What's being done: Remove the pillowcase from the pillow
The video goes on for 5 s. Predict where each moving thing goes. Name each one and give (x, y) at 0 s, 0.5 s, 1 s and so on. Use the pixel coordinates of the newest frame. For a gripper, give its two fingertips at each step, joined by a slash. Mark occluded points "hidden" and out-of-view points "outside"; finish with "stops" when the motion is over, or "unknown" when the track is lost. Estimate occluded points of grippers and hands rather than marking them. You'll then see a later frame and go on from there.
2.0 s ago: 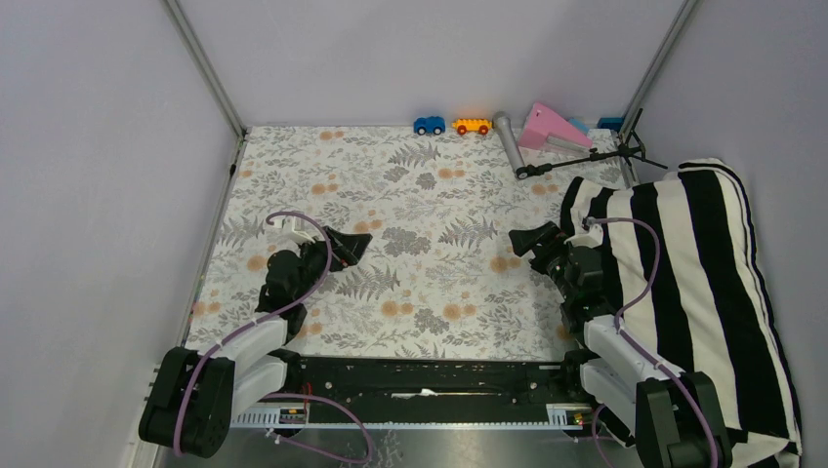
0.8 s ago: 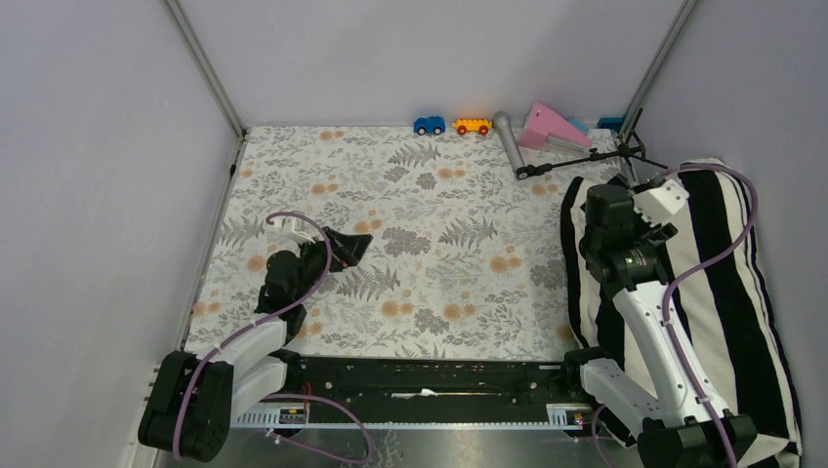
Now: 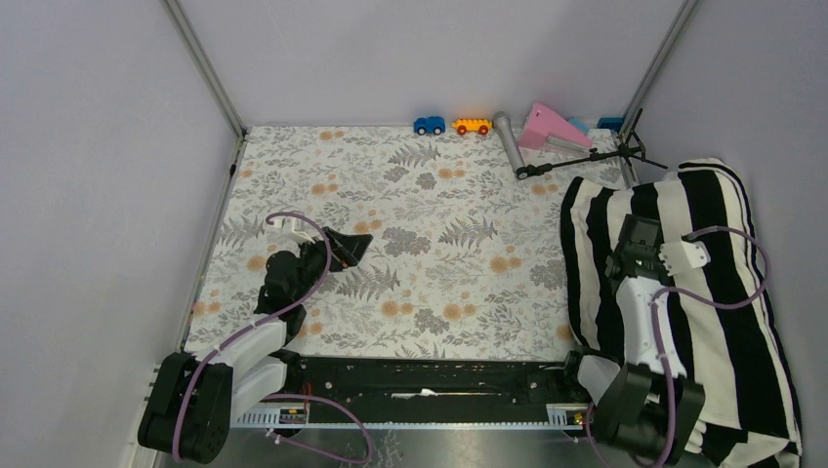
black and white striped pillowcase: (681, 305) (660, 291) (609, 261) (484, 256) (474, 256) (474, 256) (424, 240) (395, 234) (390, 232) stops
robot's left gripper: (349, 239)/(370, 235) (349, 239)/(370, 235) (350, 240)/(371, 236) (350, 240)/(371, 236) (351, 243)/(372, 236) (359, 248)/(381, 239) (357, 237)/(378, 233) (365, 244)/(387, 241) (367, 241)/(392, 230) (353, 242)/(380, 234) (420, 234)/(449, 243)
robot's right gripper: (638, 269)/(638, 269) (620, 220)/(620, 220) (545, 211)/(545, 211) (414, 183)/(416, 183) (438, 217)/(476, 212) (503, 255)/(538, 262) (445, 251)/(478, 253) (427, 225)/(459, 224) (469, 242)/(502, 243) (469, 242)/(501, 244) (479, 245)/(505, 247)

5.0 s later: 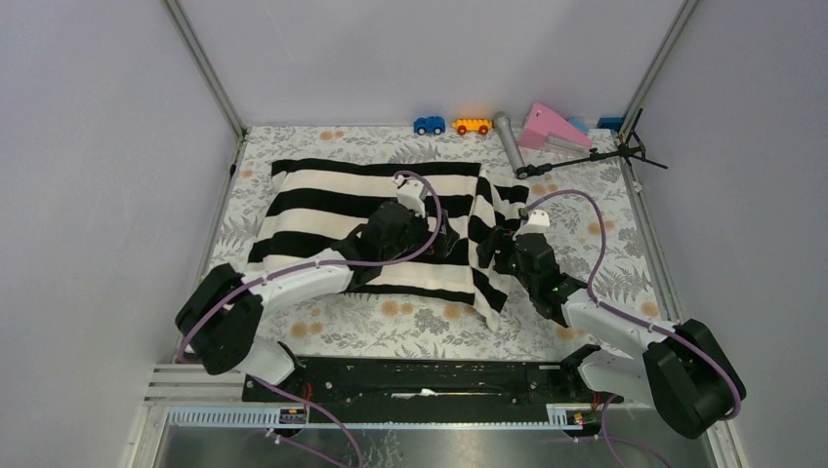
robot's left gripper: (428, 227)/(458, 236) (434, 243)/(462, 252) (432, 243)/(460, 254) (446, 215)/(476, 221) (440, 227)/(443, 227) (433, 234)/(434, 234) (433, 237)/(433, 237) (430, 239)/(431, 239) (426, 235)/(429, 236) (416, 235)/(416, 235) (444, 246)/(452, 250)
robot's right gripper: (478, 247)/(504, 249) (459, 256)/(485, 254) (453, 259)/(480, 255) (453, 259)/(479, 254) (459, 256)/(486, 252) (462, 236)/(494, 236) (477, 236)/(504, 241) (502, 249)/(509, 251) (469, 261)/(471, 261) stops

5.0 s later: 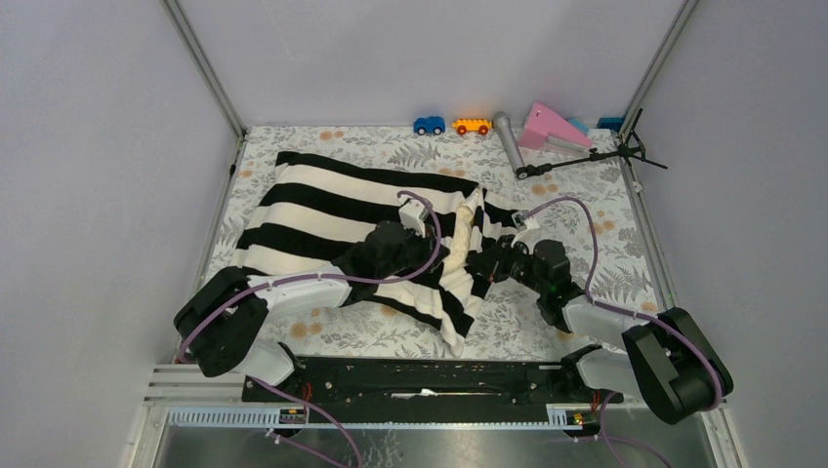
black and white striped pillowcase: (375, 240) (376, 240) (376, 240) (372, 240) (362, 240) (353, 240) (347, 239) (345, 242) (343, 244) (340, 249) (338, 255)
cream pillow with yellow band: (375, 239) (375, 239) (375, 239) (372, 239) (363, 239) (355, 239) (351, 239) (351, 242) (352, 244) (350, 249) (349, 255)
robot's left gripper: (445, 248)/(449, 250) (426, 239)/(455, 246) (442, 244)/(466, 250) (427, 241)/(428, 241) (416, 240)/(417, 241) (412, 232)/(413, 232) (409, 221)/(410, 221) (416, 211)/(416, 211) (412, 220)/(413, 220) (412, 247)/(412, 247) (415, 258)/(415, 258)
robot's right gripper: (467, 258)/(468, 258) (483, 256)/(484, 256) (482, 258)/(483, 258) (483, 259)/(484, 259) (450, 266)/(455, 265) (440, 272)/(458, 268) (428, 282)/(443, 270) (438, 305)/(456, 298) (449, 288)/(473, 284) (461, 267)/(490, 262) (446, 269)/(476, 260)

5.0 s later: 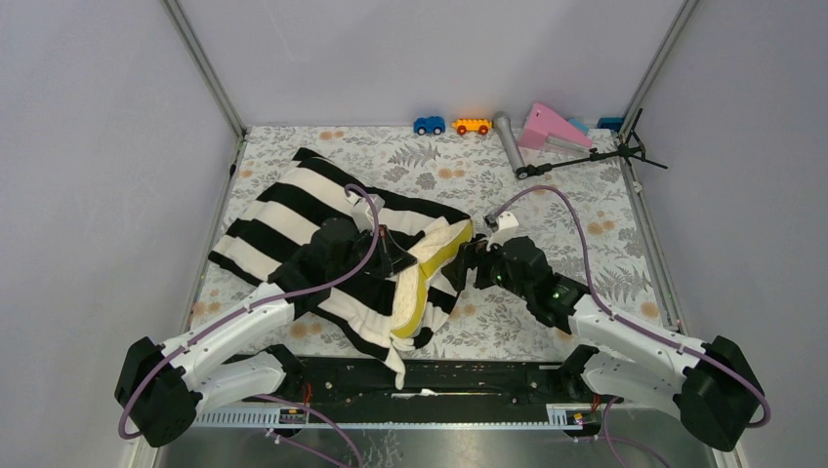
black and white striped pillowcase: (338, 255) (340, 256) (340, 256) (340, 256) (370, 263) (389, 264) (397, 264) (414, 266) (447, 265) stops
cream pillow with yellow band: (349, 255) (352, 256) (352, 256) (352, 256) (380, 264) (399, 266) (407, 267) (426, 269) (460, 270) stops
robot's left gripper: (415, 259)/(416, 259) (416, 260)/(416, 260) (418, 261)/(418, 261) (419, 262)/(420, 262) (385, 246)/(385, 246) (333, 250)/(347, 245) (325, 251)/(361, 238) (326, 249)/(327, 248) (275, 258)/(275, 258) (338, 245)/(365, 231) (427, 239)/(465, 245)
robot's right gripper: (443, 269)/(473, 260) (458, 240)/(486, 245) (440, 241)/(458, 259) (444, 252)/(447, 255) (475, 250)/(475, 251) (498, 250)/(498, 250) (497, 258)/(497, 258) (523, 265)/(523, 265) (570, 261)/(570, 261) (548, 258)/(548, 258) (542, 257)/(542, 257)

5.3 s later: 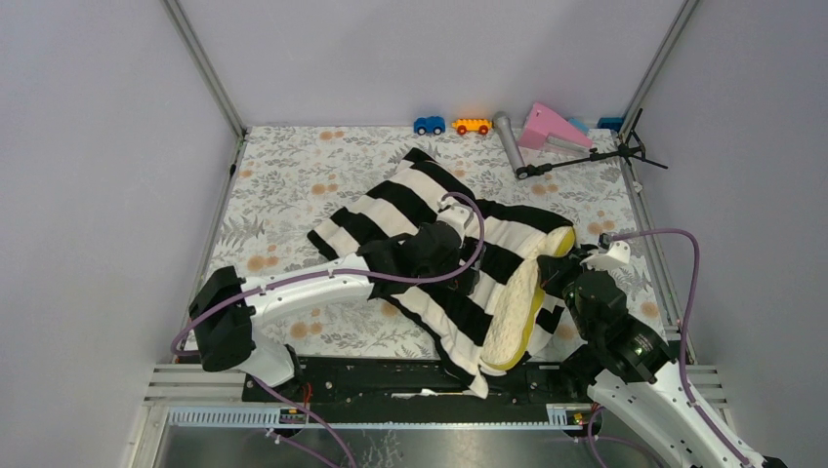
black and white striped pillowcase: (440, 262) (434, 255) (422, 242) (407, 226) (390, 219) (387, 219) (388, 220) (386, 219) (383, 217) stops
cream pillow with yellow band: (453, 269) (451, 266) (448, 259) (440, 252) (419, 241) (413, 235) (413, 233) (407, 233) (398, 233) (397, 233) (391, 232)
robot's left gripper: (443, 262)/(478, 277) (473, 271)/(496, 292) (485, 275)/(493, 281) (386, 236)/(386, 236) (406, 237)/(408, 237) (395, 240)/(418, 244) (441, 239)/(481, 257) (423, 243)/(425, 243) (405, 244)/(408, 245) (398, 239)/(401, 240) (384, 234)/(387, 235)
robot's right gripper: (541, 257)/(541, 257) (540, 257)/(540, 257) (540, 258)/(540, 258) (526, 259)/(526, 259) (474, 236)/(474, 236) (475, 203)/(475, 203) (472, 206)/(472, 206) (472, 207)/(496, 209) (466, 230)/(497, 225) (470, 247)/(496, 230) (466, 244)/(493, 237)

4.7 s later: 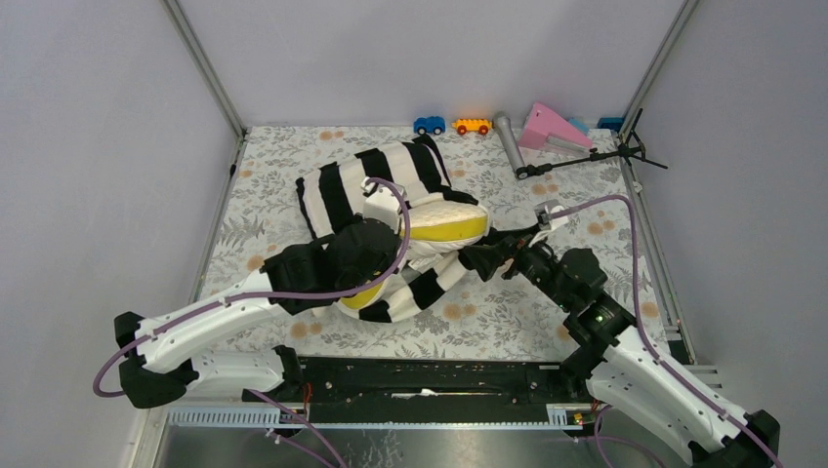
black and white striped pillowcase: (383, 217) (377, 216) (362, 217) (371, 223) (381, 230) (377, 227) (371, 223) (374, 224) (374, 224) (374, 224) (384, 213)
cream pillow with yellow band: (396, 231) (387, 233) (386, 238) (398, 237) (414, 237) (414, 239) (414, 242) (418, 251) (418, 251) (418, 251) (445, 248)
robot's left gripper: (395, 238)/(399, 239) (376, 234)/(379, 235) (388, 244)/(391, 245) (399, 239)/(402, 241) (445, 235)/(448, 237) (432, 221)/(469, 229) (408, 243)/(444, 252) (427, 230)/(460, 240) (401, 257)/(436, 268) (407, 265)/(434, 272) (358, 255)/(370, 249)
robot's right gripper: (464, 246)/(492, 233) (478, 238)/(487, 238) (465, 227)/(465, 227) (469, 220)/(491, 227) (510, 215)/(542, 225) (503, 244)/(535, 252) (496, 265)/(527, 274) (493, 269)/(522, 280) (480, 283)/(505, 298) (490, 288)/(490, 288) (532, 265)/(532, 265)

